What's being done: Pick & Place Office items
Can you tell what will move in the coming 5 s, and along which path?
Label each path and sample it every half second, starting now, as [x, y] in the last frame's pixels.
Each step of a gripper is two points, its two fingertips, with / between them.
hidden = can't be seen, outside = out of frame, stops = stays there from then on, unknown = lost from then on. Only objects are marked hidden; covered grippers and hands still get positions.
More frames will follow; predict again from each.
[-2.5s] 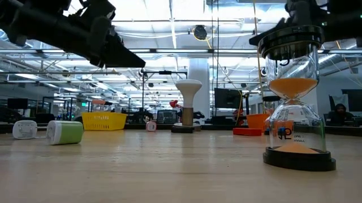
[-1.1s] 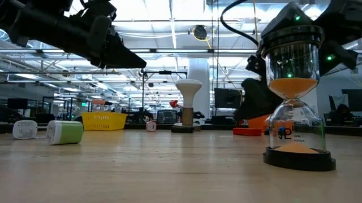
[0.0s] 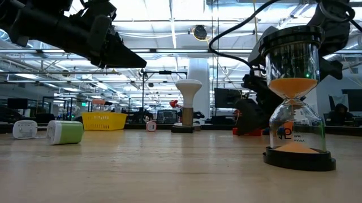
red digital clock: [247, 132] [241, 127] [228, 121] [213, 109] [209, 90] [207, 77] [208, 72] [201, 102] [193, 127] [193, 133] [193, 136]
robot's left gripper: [146, 64]/[147, 63] [146, 64]/[147, 63] [146, 63]/[147, 63] [147, 65]/[146, 65] [179, 75]/[176, 81] [197, 69]/[196, 74] [196, 64]/[196, 67] [191, 101]/[193, 98] [182, 126]/[188, 119] [171, 120]/[173, 117] [148, 85]/[148, 85]
robot's right gripper: [238, 135]/[251, 132] [240, 134]/[246, 133] [234, 120]/[237, 123] [213, 118]/[214, 123] [207, 80]/[204, 93] [207, 70]/[203, 85] [209, 64]/[203, 81] [216, 68]/[217, 77] [223, 59]/[223, 68] [219, 61]/[222, 67] [200, 98]/[206, 102]

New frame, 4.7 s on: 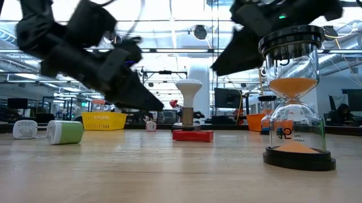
red digital clock: [193, 136] [193, 136] [193, 136] [193, 136] [196, 134] [199, 133] [219, 133] [242, 138] [245, 129] [261, 109] [305, 68]
robot's left gripper: [163, 109]/[164, 107] [147, 85]/[147, 84] [147, 86]/[147, 84] [147, 85]/[147, 83] [147, 85]/[147, 83] [147, 83]/[145, 82] [146, 85]/[144, 84] [145, 88]/[144, 87] stops
robot's right gripper: [212, 72]/[217, 77] [195, 115]/[202, 116] [190, 123]/[198, 122] [189, 140]/[196, 137] [191, 135]/[195, 134] [195, 132]/[198, 131] [229, 140]/[230, 137] [232, 120]/[230, 120] [238, 146]/[234, 141] [250, 113]/[249, 113] [348, 54]/[346, 61]

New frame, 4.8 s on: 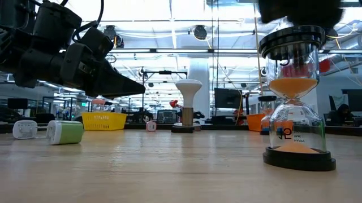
robot's left gripper: [145, 89]/[143, 88] [145, 90]/[143, 88] [145, 90]/[144, 88] [145, 90]/[143, 89] [145, 90]/[143, 89] [144, 91]/[143, 89] [144, 91]/[143, 90] [144, 91]/[143, 90] [146, 91]/[145, 89] [160, 87]/[160, 85] [148, 85]/[148, 85]
robot's right gripper: [300, 70]/[299, 75] outside outside outside outside outside outside outside outside [353, 40]/[353, 40] [274, 52]/[274, 52]

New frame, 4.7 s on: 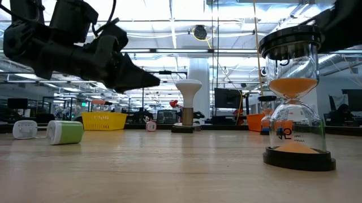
robot's left gripper: [160, 83]/[160, 82] [136, 88]/[136, 88] [143, 72]/[142, 68] [151, 92]/[151, 92] [143, 98]/[151, 98] [144, 95]/[154, 92] [144, 103]/[151, 101] [146, 105]/[155, 103] [148, 113]/[161, 113] [144, 119]/[160, 120] [145, 128]/[158, 129]
robot's right gripper: [304, 50]/[304, 50] [264, 42]/[264, 42] [260, 28]/[260, 29] [250, 40]/[250, 40] [242, 54]/[242, 54] [242, 59]/[242, 59] [233, 61]/[233, 61] [235, 62]/[235, 62] stops

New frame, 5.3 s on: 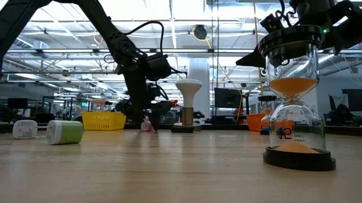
pink and white charger: [147, 126] [146, 126] [163, 108] [179, 81] [179, 76] [178, 71] [184, 72] [213, 94] [243, 116] [255, 126] [255, 129]
robot's left gripper: [144, 129]/[158, 131] [145, 129]/[150, 131] [169, 110]/[173, 109] [184, 83]/[182, 77] [184, 75]/[179, 66] [184, 74]/[179, 63] [183, 74]/[179, 64] [185, 82]/[180, 65] [170, 102]/[168, 97] [166, 99]/[165, 98] [165, 100]/[164, 98]
robot's right gripper: [236, 63]/[236, 63] [236, 63]/[236, 63] [234, 62]/[234, 62] [219, 67]/[218, 67] [201, 68]/[192, 58] [186, 68]/[177, 55] [177, 74]/[171, 65] [187, 88]/[181, 80] [234, 112]/[230, 111] [264, 136]/[260, 133] [253, 109]/[251, 107]

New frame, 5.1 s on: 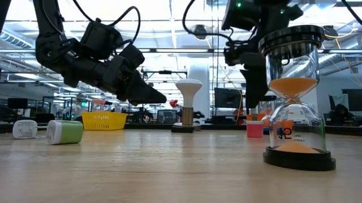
pink and white charger: [255, 129] [254, 129] [254, 129] [253, 114] [261, 80] [271, 87] [276, 109] [279, 117] [279, 121] stops
robot's left gripper: [166, 101]/[165, 99] [166, 103]/[166, 102] [165, 106]/[165, 105] stops
robot's right gripper: [250, 108]/[254, 108] [251, 122]/[258, 122] [250, 127]/[255, 126] [250, 116]/[253, 117] [260, 64]/[262, 69] [274, 86]/[280, 87] [268, 110]/[275, 111] [272, 114]/[280, 114] [273, 120]/[280, 120] [271, 121]/[279, 121] [270, 119]/[279, 118]

